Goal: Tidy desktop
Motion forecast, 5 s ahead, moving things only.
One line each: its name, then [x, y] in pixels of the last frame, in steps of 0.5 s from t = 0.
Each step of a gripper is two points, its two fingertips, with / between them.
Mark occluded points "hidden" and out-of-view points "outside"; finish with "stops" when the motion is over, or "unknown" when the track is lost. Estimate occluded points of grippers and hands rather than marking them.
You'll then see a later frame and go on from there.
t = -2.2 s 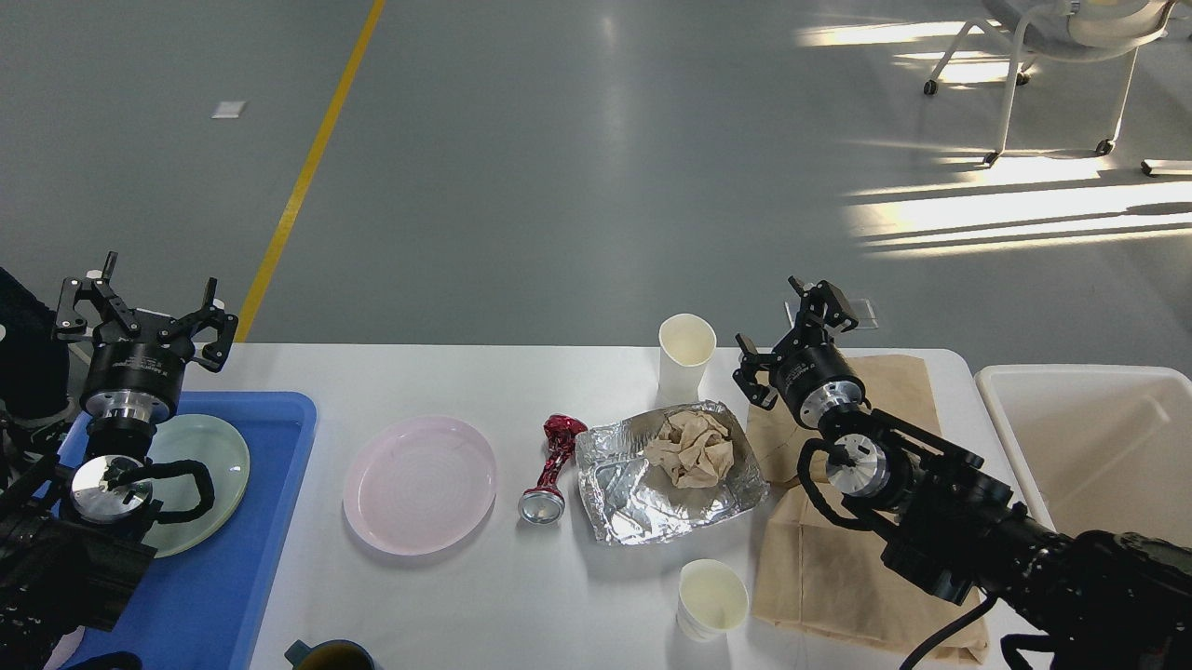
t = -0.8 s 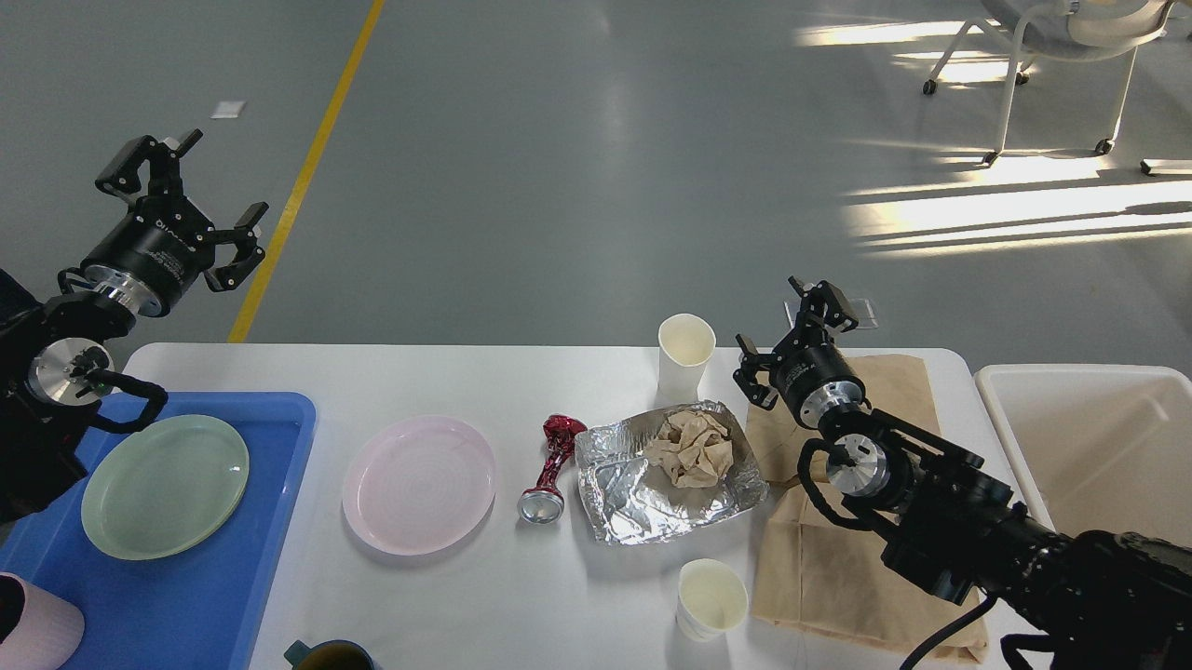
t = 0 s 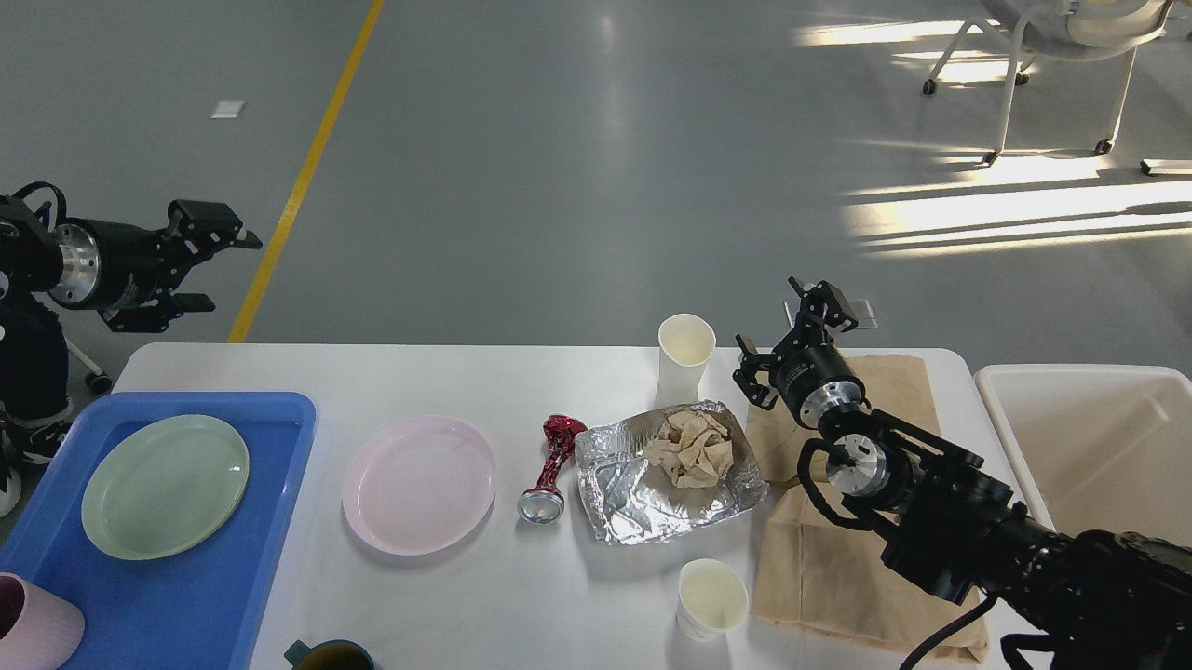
robot's left gripper: [258, 256]/[211, 310] [217, 261]/[139, 296] [300, 374]/[217, 392] [332, 521]/[241, 529] [367, 571]/[278, 568] [373, 617]/[284, 605] outside outside outside outside outside

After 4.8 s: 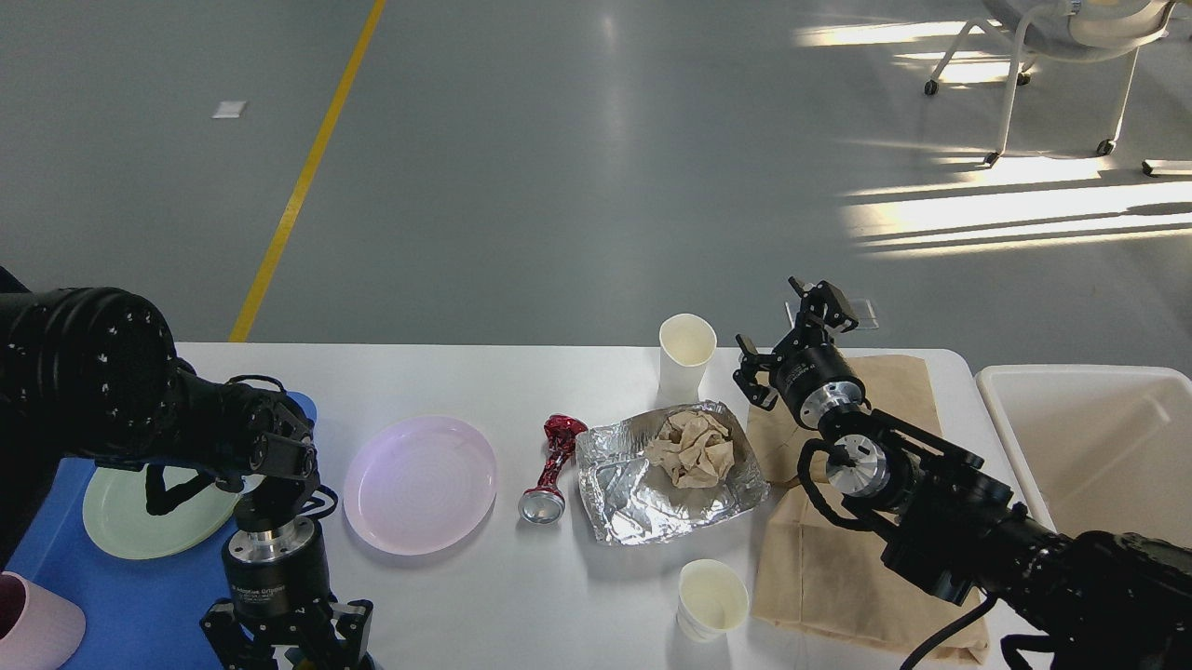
dark teal mug: [335, 663] [335, 663] [354, 664] [370, 649] [371, 589] [251, 479] [121, 575] [125, 603] [128, 603] [134, 616] [122, 629]
robot's left gripper: outside outside outside [332, 656]/[332, 656] [336, 568]/[336, 568] [197, 480]/[195, 481] [66, 587]/[64, 588] [70, 619]/[68, 620] [82, 614]/[73, 619] [109, 620]/[73, 636] [127, 594]/[36, 636]

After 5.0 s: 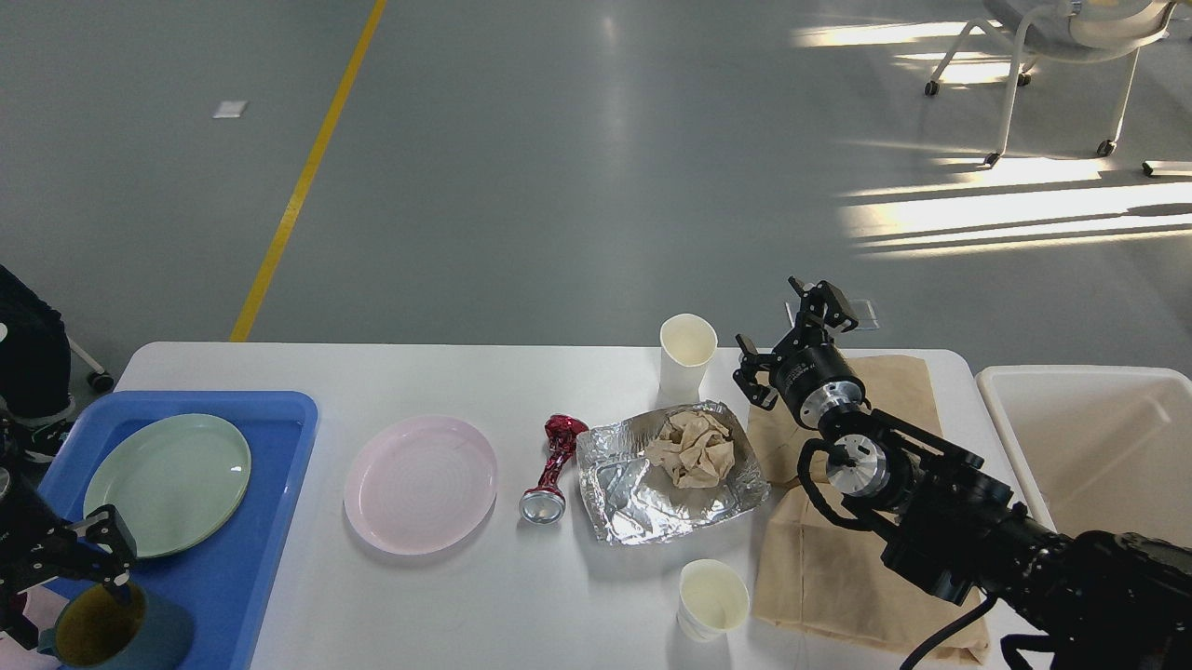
robot's left gripper: [127, 593]/[34, 635] [95, 482]/outside [187, 340]/[88, 353] [258, 311]/[165, 320] [227, 299]/[131, 305] [243, 249]/[145, 252] [252, 255]/[155, 256] [260, 256]/[164, 256] [255, 257]/[158, 257] [301, 292]/[210, 289] [395, 398]/[317, 391]

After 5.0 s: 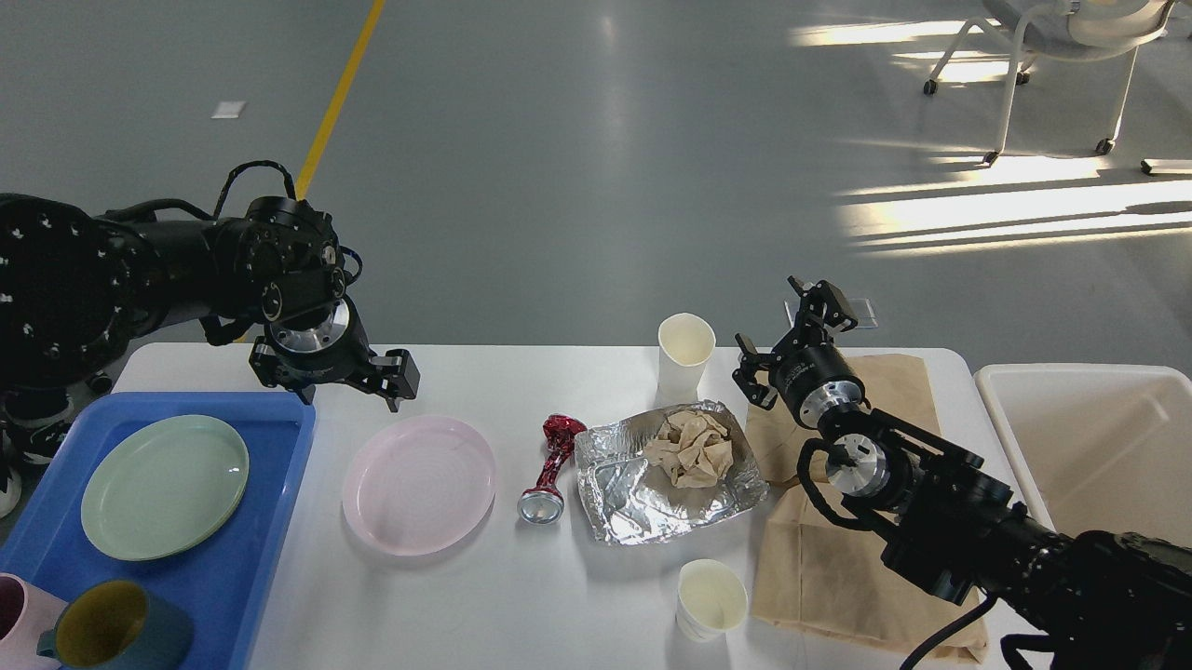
robot's left gripper: [394, 395]/[316, 388] [408, 424]/[336, 431] [395, 464]/[323, 472] [388, 482]/[315, 492] [391, 490]/[319, 501] [405, 492]/[338, 505] [391, 501]/[341, 510] [384, 501]/[343, 509] [378, 506]/[349, 512] [358, 517]/[352, 519] [335, 495]/[335, 495]

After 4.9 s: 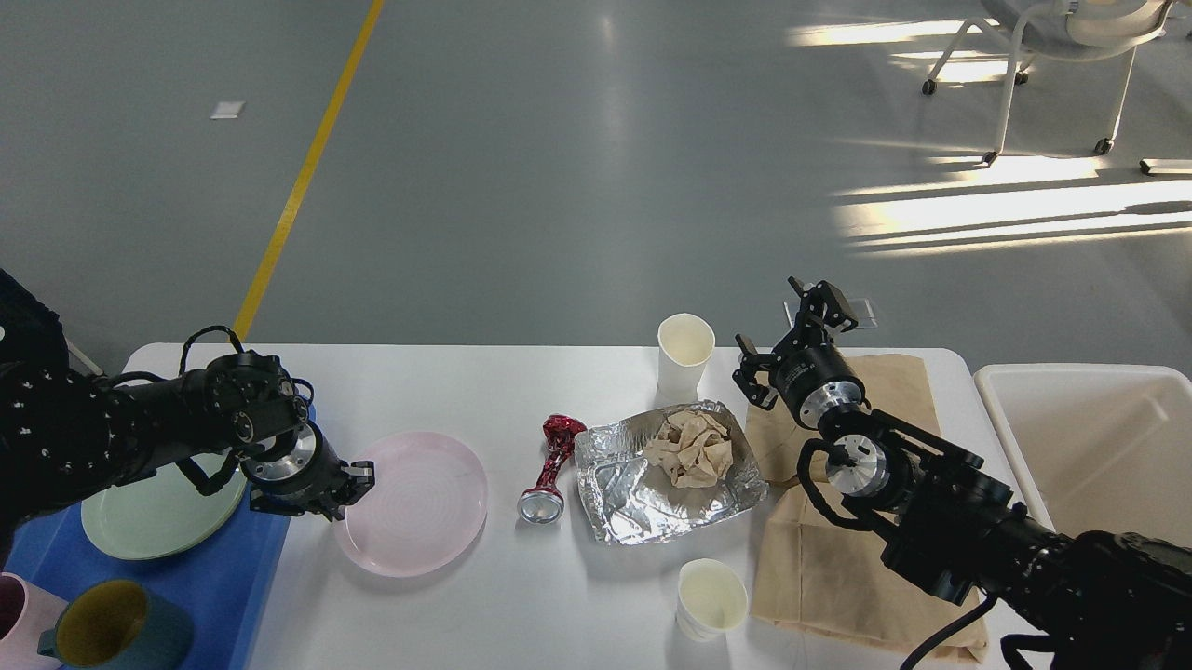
pink plate: [412, 504] [371, 399] [204, 327] [156, 396] [133, 459] [141, 469] [158, 472] [178, 476] [188, 480] stops
robot's left gripper: [336, 507]/[336, 507] [291, 397]/[291, 397] [101, 360]/[101, 360] [60, 436]/[60, 436] [43, 495]/[43, 495] [52, 508]/[52, 508] [94, 511]/[84, 518] [107, 459]/[42, 505] [79, 405]/[11, 463] [97, 332]/[68, 403] [99, 274]/[143, 341]

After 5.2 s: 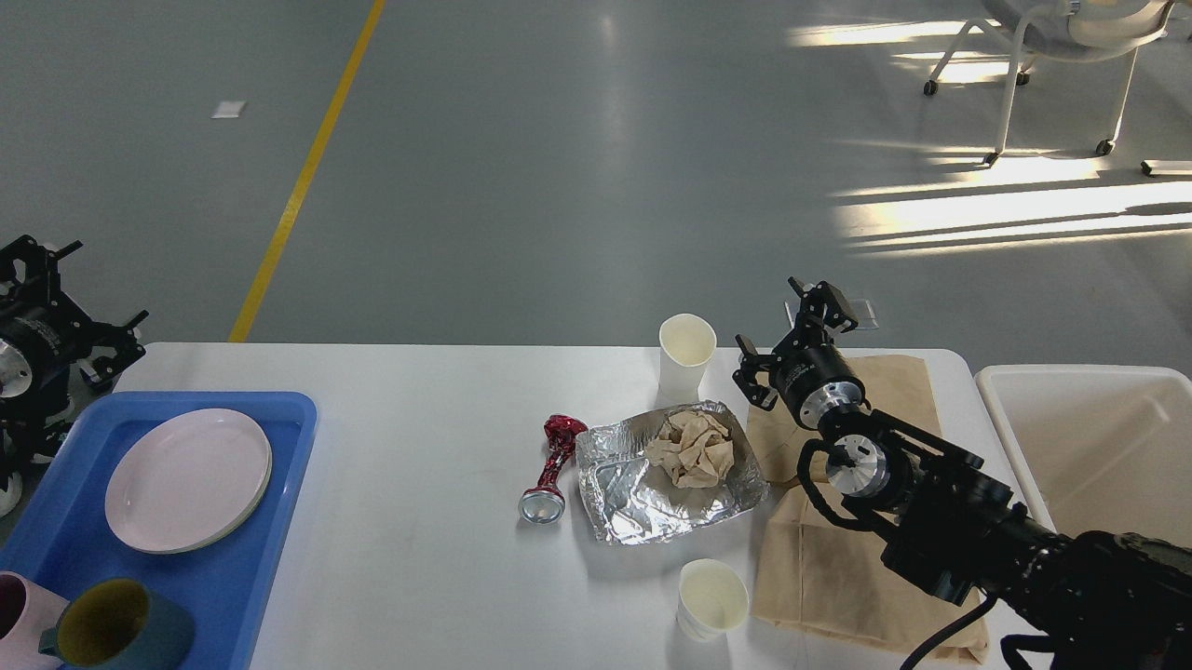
robot's left gripper: [62, 237]/[132, 295] [3, 221]/[98, 259] [12, 225]/[106, 263] [142, 220]/[225, 259] [207, 270]/[281, 309] [216, 285]/[288, 324] [223, 292]/[296, 329] stops

